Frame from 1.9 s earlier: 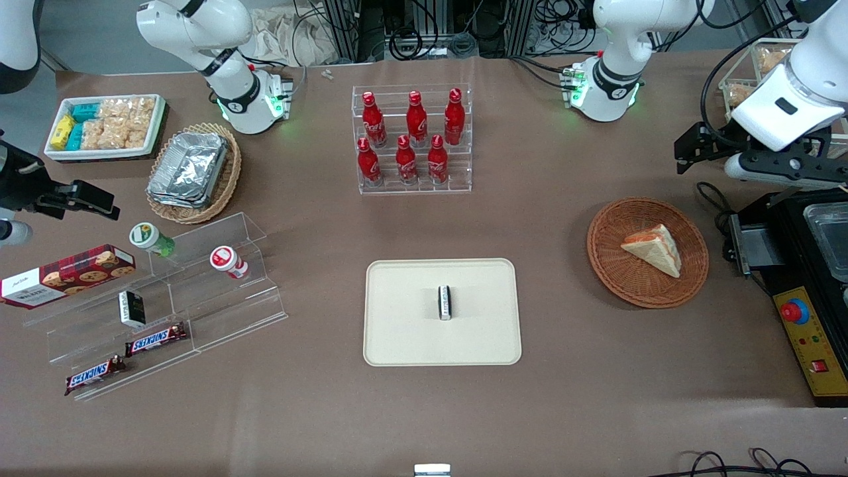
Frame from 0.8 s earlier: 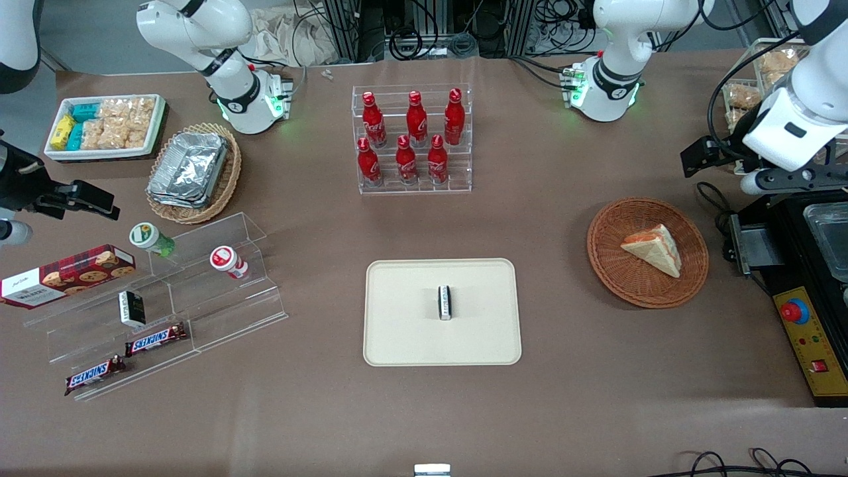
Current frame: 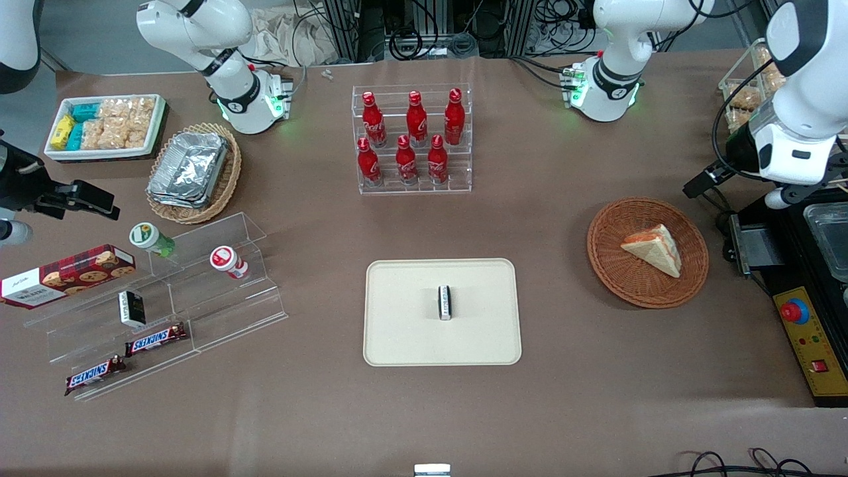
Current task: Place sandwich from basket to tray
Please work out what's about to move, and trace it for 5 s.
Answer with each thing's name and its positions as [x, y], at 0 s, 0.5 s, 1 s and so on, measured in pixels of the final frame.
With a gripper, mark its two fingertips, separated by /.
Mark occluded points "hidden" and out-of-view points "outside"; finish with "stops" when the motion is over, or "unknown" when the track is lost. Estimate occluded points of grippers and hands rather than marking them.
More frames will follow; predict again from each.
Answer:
gripper: [689, 196]/[724, 172] [671, 209]/[696, 180] [659, 225]/[681, 196] [651, 236]/[672, 207] [647, 246]/[667, 218] [650, 251]/[668, 223] [651, 255]/[667, 226] [649, 255]/[660, 233] [653, 252]/[658, 242] [665, 244]/[668, 238] [667, 232]/[674, 226]

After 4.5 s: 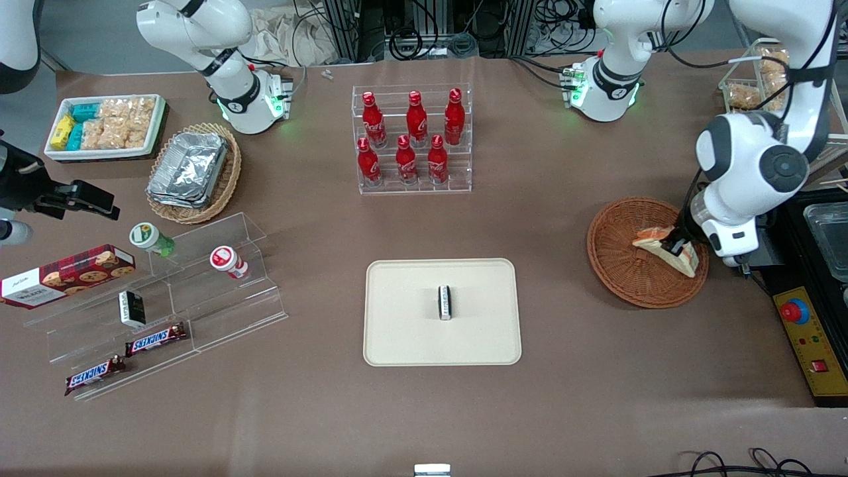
triangular sandwich: [669, 249] [642, 249] [615, 248] [581, 252] [541, 269] [514, 291] [503, 298] stops
gripper: [664, 245]/[667, 239] [669, 233]/[675, 227] [619, 225]/[628, 222] [579, 226]/[588, 226] [538, 246]/[546, 247] [508, 272]/[516, 272] [499, 282]/[506, 282] [491, 285]/[498, 285] [494, 287]/[501, 287] [481, 288]/[509, 288] [477, 292]/[514, 291]

